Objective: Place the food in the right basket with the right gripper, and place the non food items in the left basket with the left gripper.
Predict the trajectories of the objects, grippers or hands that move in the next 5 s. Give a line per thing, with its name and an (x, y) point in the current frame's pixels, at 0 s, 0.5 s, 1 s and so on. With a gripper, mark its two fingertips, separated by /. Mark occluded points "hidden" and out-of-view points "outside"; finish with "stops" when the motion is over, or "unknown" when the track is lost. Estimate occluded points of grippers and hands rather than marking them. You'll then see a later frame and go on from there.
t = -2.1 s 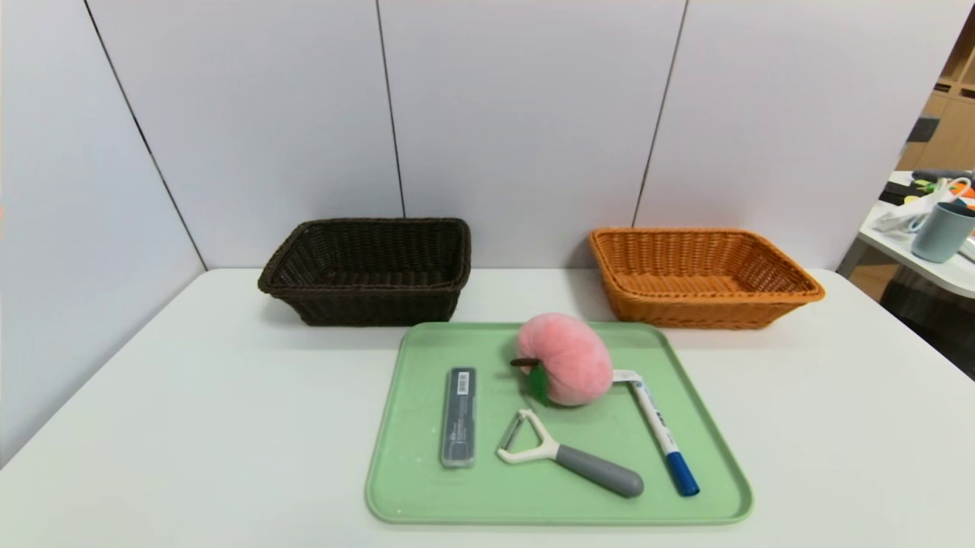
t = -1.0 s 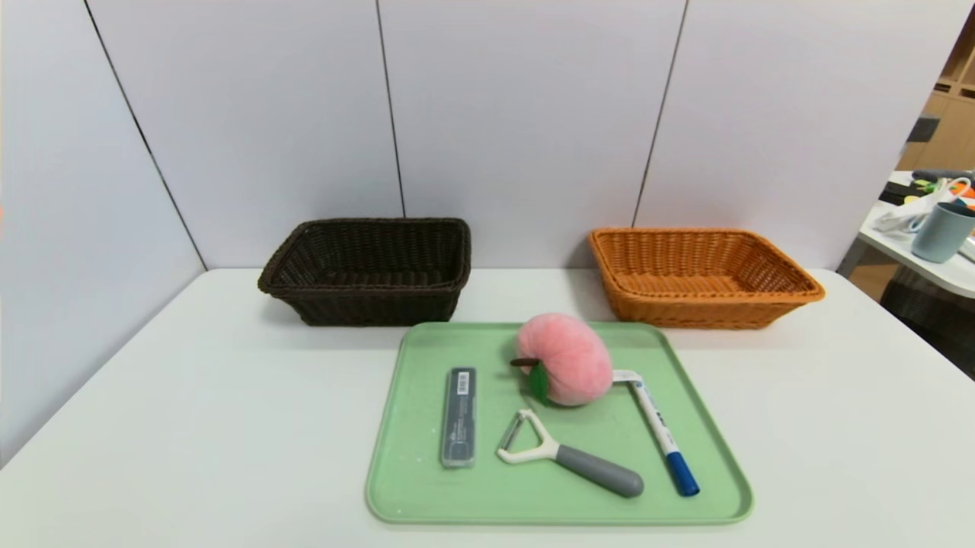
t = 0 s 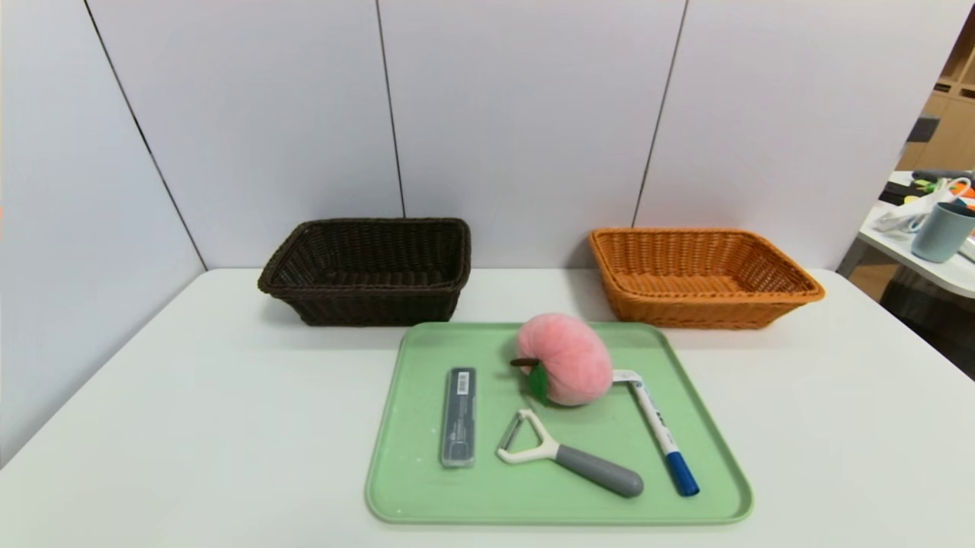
robot's left gripper: outside outside/(79, 521) (35, 417)/(140, 430) (120, 406)/(206, 421) (208, 397)/(283, 423) (317, 394)/(392, 422) (380, 375)/(464, 387) (400, 375)/(482, 386) (415, 379)/(496, 388) (417, 391)/(494, 402) (421, 398)/(491, 409)
robot's right gripper: outside (965, 492)/outside (875, 409)/(955, 387) (841, 433)/(914, 408) (799, 400)/(866, 376) (782, 394)/(847, 369) (779, 394)/(843, 369) (774, 395)/(838, 370) stops

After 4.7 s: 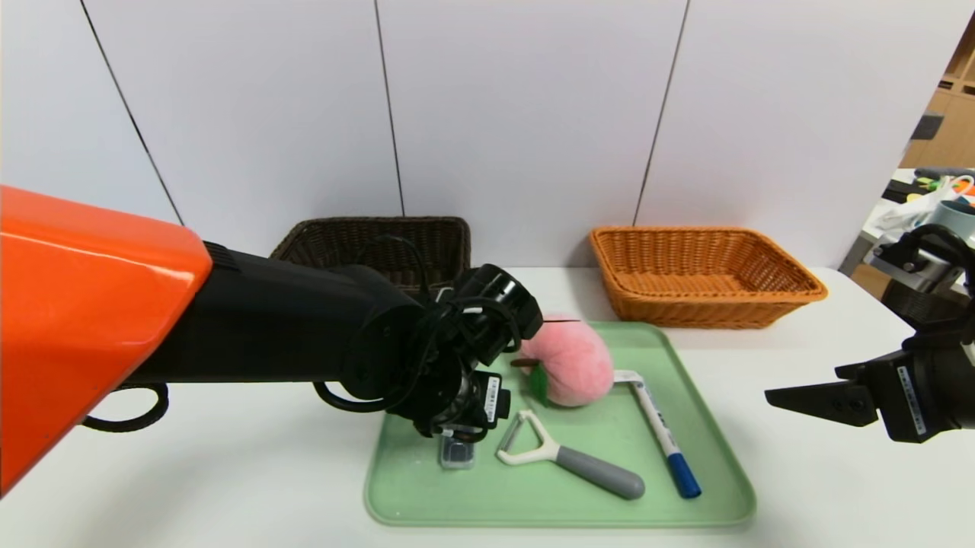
grey flat plastic case: (459, 416) (457, 417) (445, 400) (418, 357) (384, 305) (360, 267) (346, 242) (338, 226) (349, 253) (356, 282) (356, 282)
robot's left gripper: (418, 394)/(494, 406) (430, 401)/(482, 409) (442, 402)/(466, 406) (427, 369)/(451, 375) (376, 287)/(401, 292) (337, 235)/(357, 243) (322, 217)/(336, 229) (342, 217)/(350, 232) (354, 239)/(360, 253) (351, 232)/(367, 265) (367, 218)/(399, 249)

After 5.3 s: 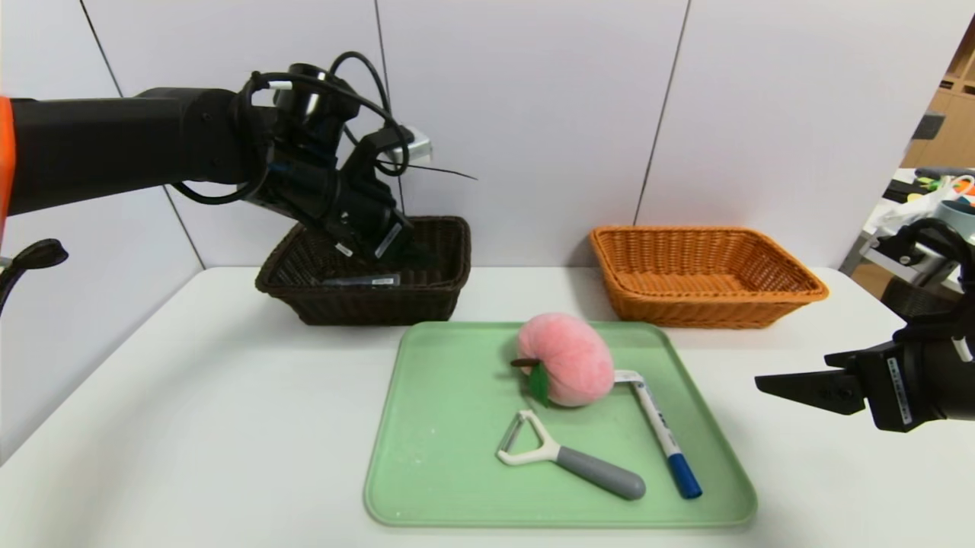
robot's left gripper: (417, 226)/(451, 265) (503, 270)/(535, 327) (560, 330)/(589, 409) (592, 383)/(614, 477) (613, 410)/(630, 510) (619, 425)/(627, 525) (624, 422)/(631, 519) (617, 416)/(624, 509) (609, 406)/(616, 495) (594, 405)/(602, 494) (598, 414)/(606, 506)

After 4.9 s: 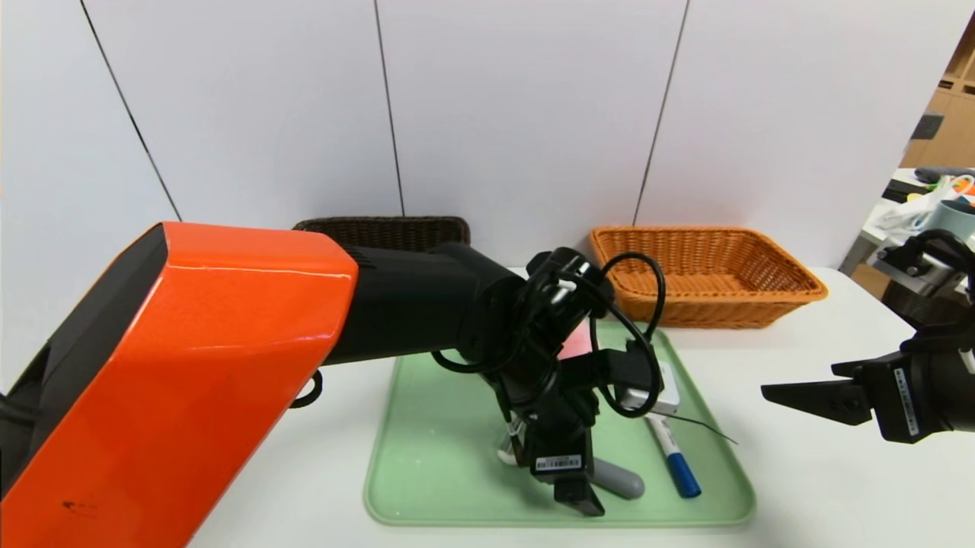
white peeler with grey handle: (570, 457) (570, 457) (570, 457) (570, 457) (572, 458) (575, 459) (536, 419) (460, 342) (385, 265) (374, 254) (374, 253)
robot's left gripper: (596, 414)/(603, 506) (595, 410)/(608, 499) (586, 419)/(603, 507) (585, 419)/(605, 505) (586, 430)/(600, 493) (592, 454)/(595, 466) (591, 445)/(594, 457) (521, 352)/(524, 363) (395, 254)/(398, 263) (367, 222)/(370, 230) (385, 235)/(387, 243)

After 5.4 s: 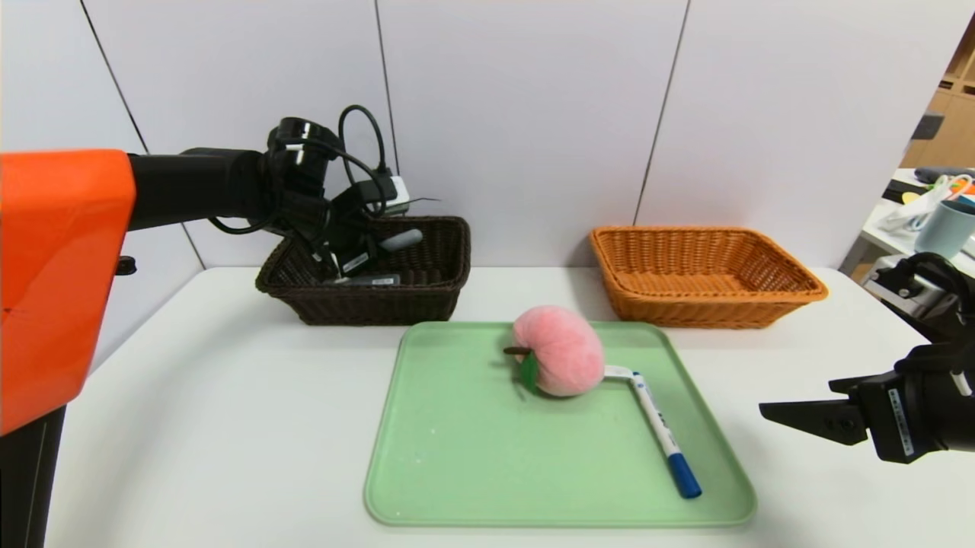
white peeler with grey handle: (373, 253) (392, 282) (405, 283) stops
pink plush peach: (558, 352) (558, 352) (558, 352) (558, 352) (558, 352) (558, 352) (558, 352) (555, 352) (552, 350) (554, 341) (556, 332)
robot's left gripper: (387, 246)/(390, 253) (383, 233)/(396, 265) (393, 225)/(420, 264) (413, 254)/(456, 295) (407, 284)/(456, 338) (374, 327)/(420, 395) (365, 342)/(409, 416) (366, 351)/(409, 428) stops
robot's right gripper: (767, 413)/(831, 388) (767, 413)/(831, 388) (764, 396)/(828, 371) (768, 395)/(832, 371) (769, 393)/(833, 367) (702, 362)/(759, 332) (603, 355)/(656, 324) (561, 348)/(617, 321) (536, 356)/(590, 331) (532, 367)/(582, 342) (544, 353)/(569, 342)

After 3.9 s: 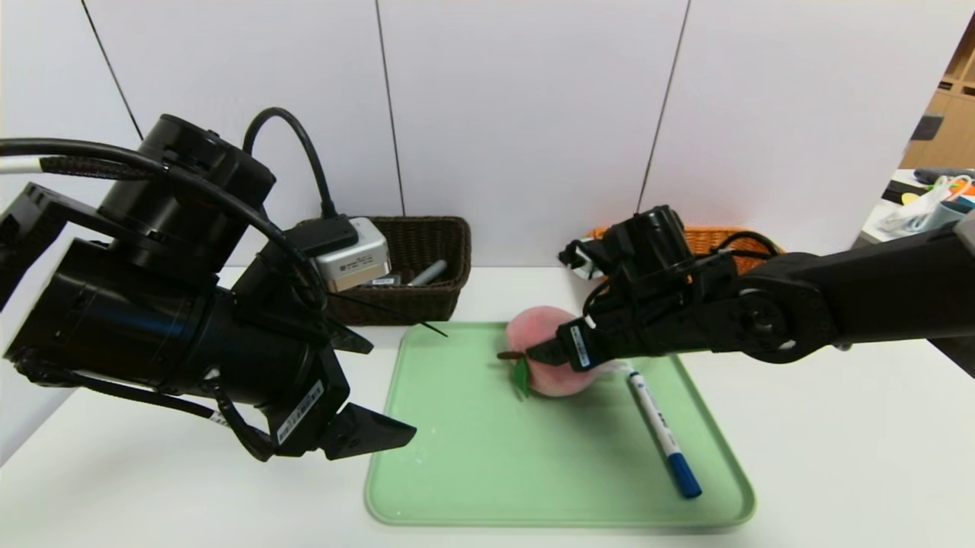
pink plush peach: (551, 352) (554, 342) (556, 333) (567, 316) (616, 266) (665, 217) (689, 217) (707, 229) (721, 241) (711, 251) (710, 251)
robot's right gripper: (538, 354)/(592, 329) (530, 367)/(583, 341) (543, 356)/(570, 343) (552, 315)/(577, 305) (593, 227)/(622, 222) (651, 209)/(681, 207) (698, 223)/(728, 223) (706, 228)/(734, 229) (704, 243)/(732, 243) (692, 254)/(733, 253) (687, 252)/(741, 251)

